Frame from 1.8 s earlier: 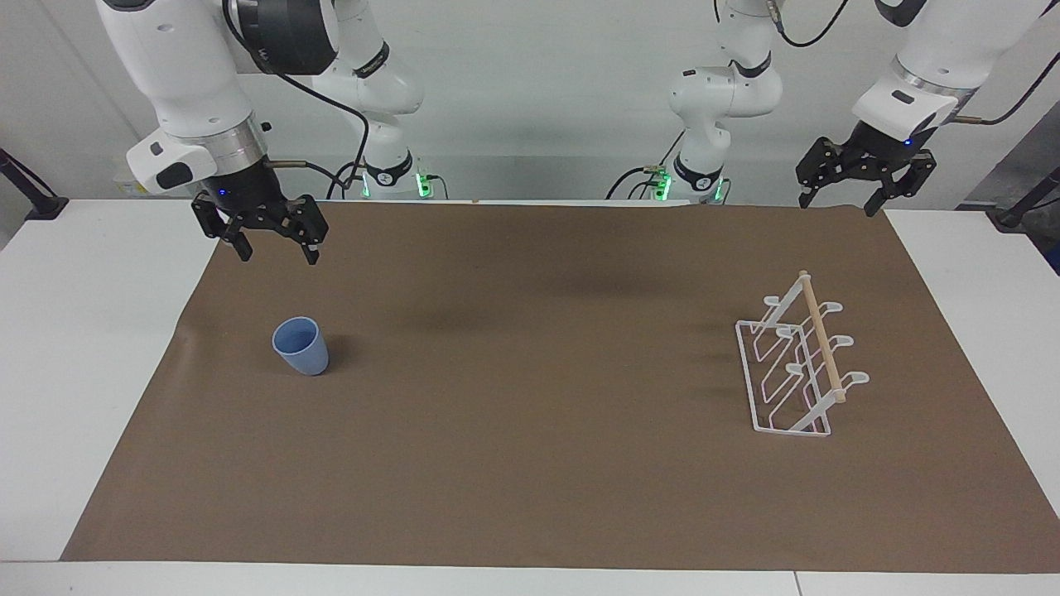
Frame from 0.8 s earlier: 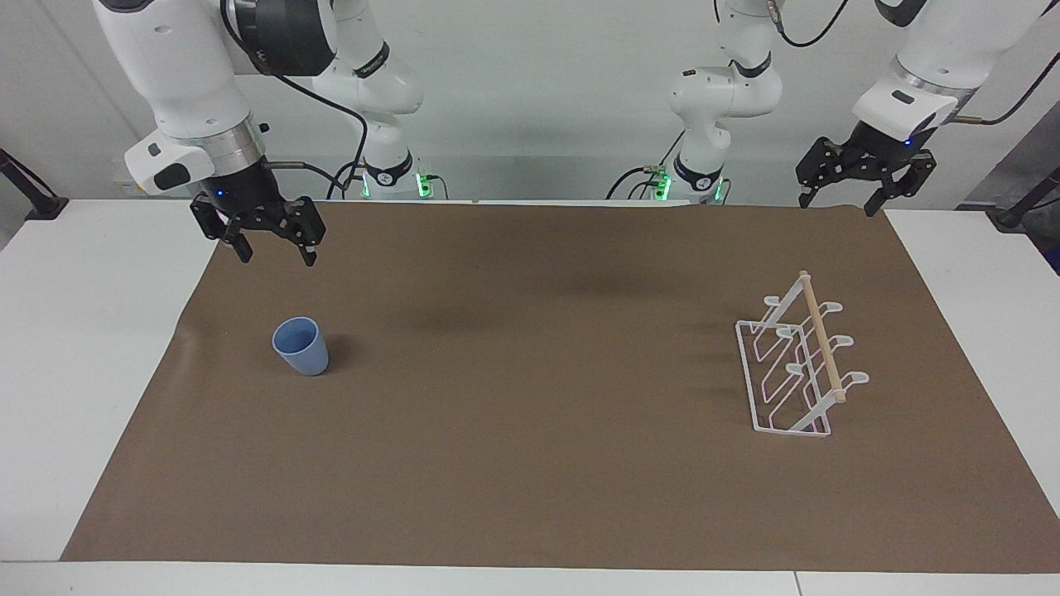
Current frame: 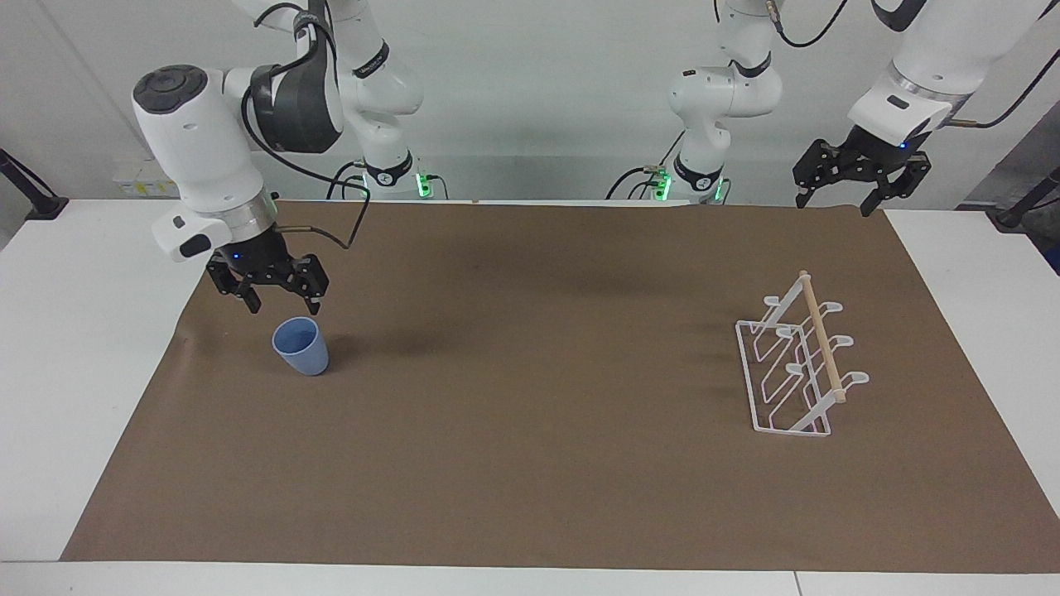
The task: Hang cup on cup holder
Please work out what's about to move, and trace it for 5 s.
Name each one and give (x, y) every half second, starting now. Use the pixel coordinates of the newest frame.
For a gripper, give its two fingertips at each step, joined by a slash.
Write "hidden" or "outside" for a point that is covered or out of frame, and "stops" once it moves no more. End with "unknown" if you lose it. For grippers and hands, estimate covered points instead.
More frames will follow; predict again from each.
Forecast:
blue plastic cup: (301, 346) (301, 346) (301, 346) (301, 346) (301, 346) (301, 346) (301, 345) (290, 333) (264, 295) (274, 284) (393, 276)
robot's left gripper: (805, 203)/(865, 209) (800, 201)/(859, 207) (798, 204)/(858, 210) (799, 205)/(858, 211) (798, 205)/(857, 211) (792, 205)/(851, 211) (792, 205)/(852, 211) (792, 205)/(851, 211) (792, 204)/(852, 210) (788, 204)/(847, 211) (772, 199)/(829, 212)
robot's right gripper: (259, 308)/(314, 310) (276, 337)/(322, 338) (292, 343)/(335, 344) (303, 344)/(343, 345) (305, 345)/(341, 345) (319, 347)/(330, 347) (322, 346)/(324, 346) (317, 340)/(319, 340) (289, 287)/(292, 287) (297, 274)/(300, 274) (410, 266)/(414, 266)

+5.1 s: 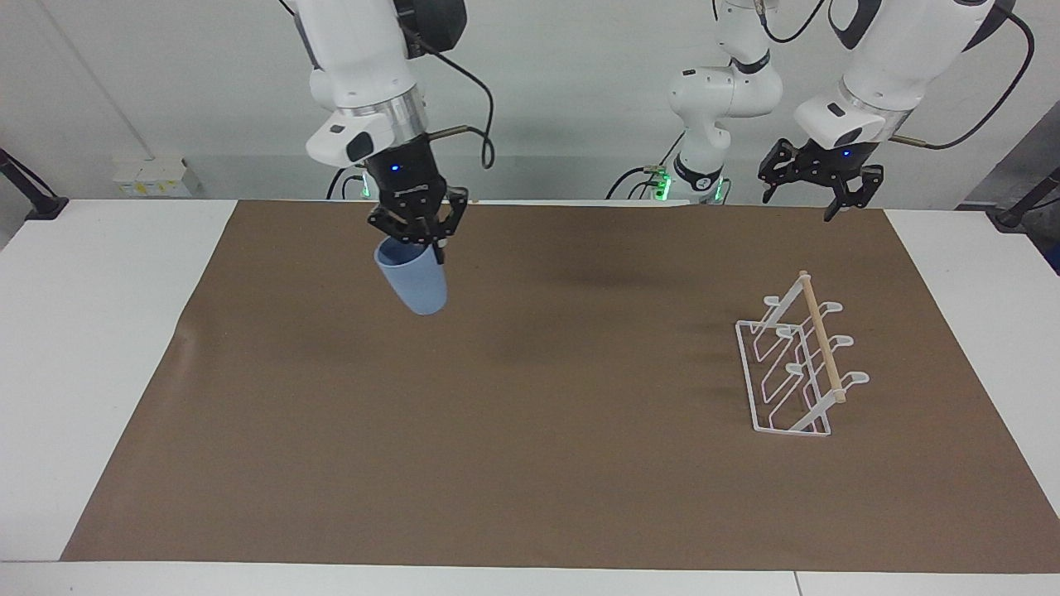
blue plastic cup: (412, 275) (613, 229) (664, 209) (686, 200) stops
robot's left gripper: (770, 199)/(827, 214) (728, 206)/(775, 239) (695, 193)/(722, 233) (715, 194)/(733, 234) (722, 197)/(741, 235) (726, 199)/(748, 237) (699, 191)/(715, 229) (679, 186)/(693, 224) stops
robot's right gripper: (439, 262)/(442, 261) (651, 204)/(654, 202) (703, 179)/(706, 177) (702, 181)/(704, 180) (700, 183)/(703, 182) (700, 183)/(702, 182) (699, 184)/(701, 182) (699, 183)/(702, 181) (698, 183)/(701, 182) (696, 185)/(702, 182) (671, 191)/(716, 167)

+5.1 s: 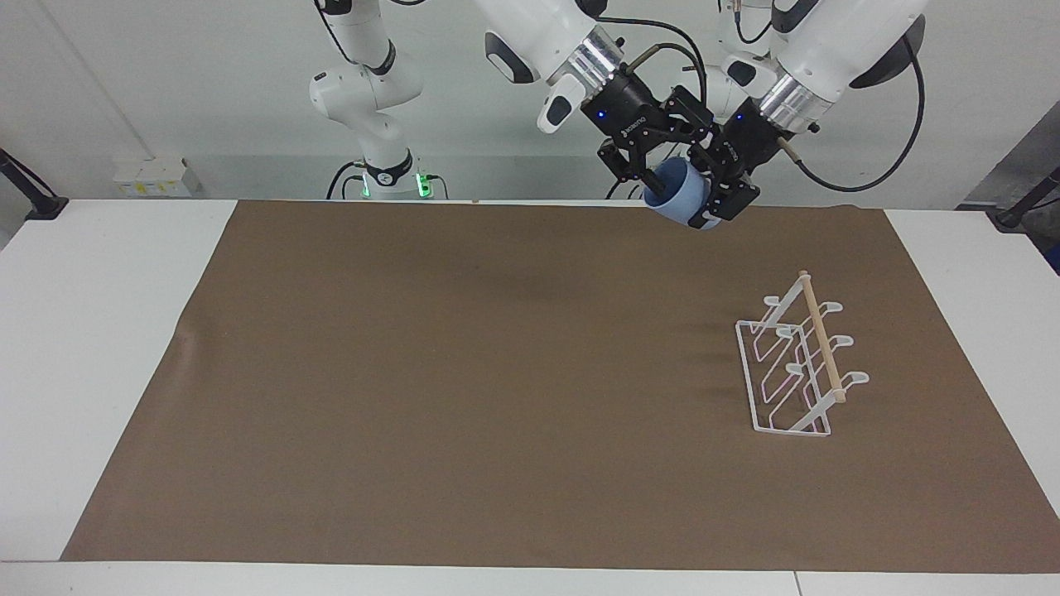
blue plastic cup: (684, 194) (730, 215) (790, 223) (840, 229) (843, 258) (824, 308) (810, 334) (818, 336) stops
robot's left gripper: (682, 192)/(695, 225) (735, 211)/(755, 241) (782, 220)/(803, 247) (853, 211)/(875, 236) (847, 239)/(866, 266) (840, 295)/(848, 326) (829, 319)/(826, 351) (835, 319)/(834, 351) stops
robot's right gripper: (668, 191)/(717, 164) (680, 196)/(703, 182) (682, 197)/(683, 197) (603, 248)/(604, 248) (456, 305)/(457, 305) (380, 308)/(381, 308) (360, 298)/(360, 298) (331, 262)/(331, 262) (305, 228)/(306, 228) (291, 220)/(292, 220) (282, 219)/(284, 219)

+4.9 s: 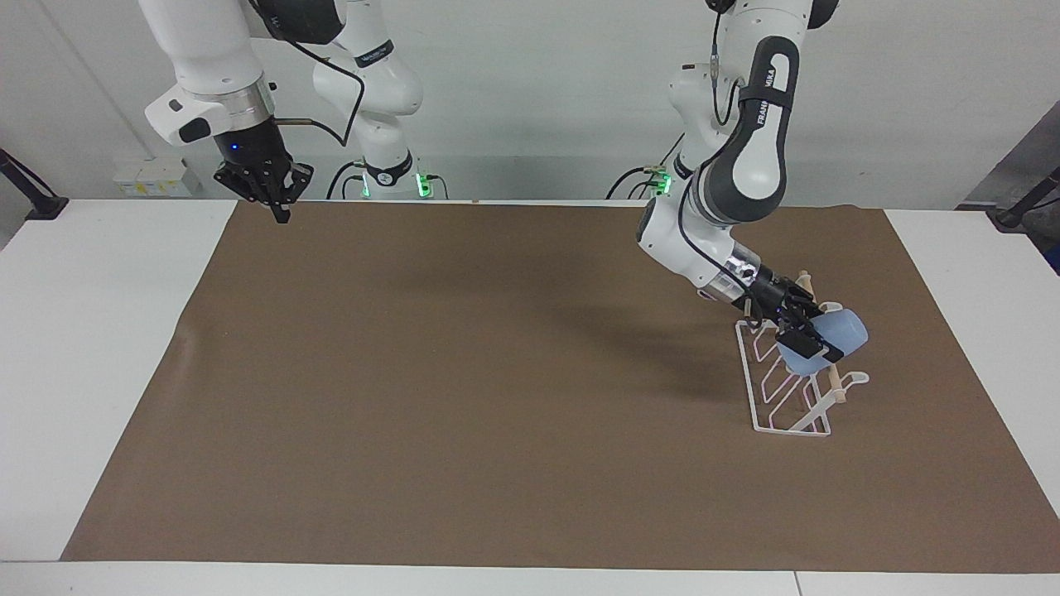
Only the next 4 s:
blue plastic cup: (821, 343) (821, 343) (778, 391) stops
robot's left gripper: (836, 326)/(841, 355) (835, 326)/(841, 355) (832, 321)/(840, 356) (824, 304)/(854, 334) (818, 290)/(870, 316) (803, 268)/(862, 290) (815, 232)/(880, 252) (794, 224)/(855, 237) (797, 225)/(858, 236)
robot's right gripper: (284, 219)/(285, 219) (274, 218)/(316, 218) (269, 228)/(327, 229) (285, 263)/(338, 264) (292, 272)/(344, 272) (292, 271)/(345, 271) (280, 255)/(336, 255) (271, 233)/(329, 233) (274, 205)/(332, 205)

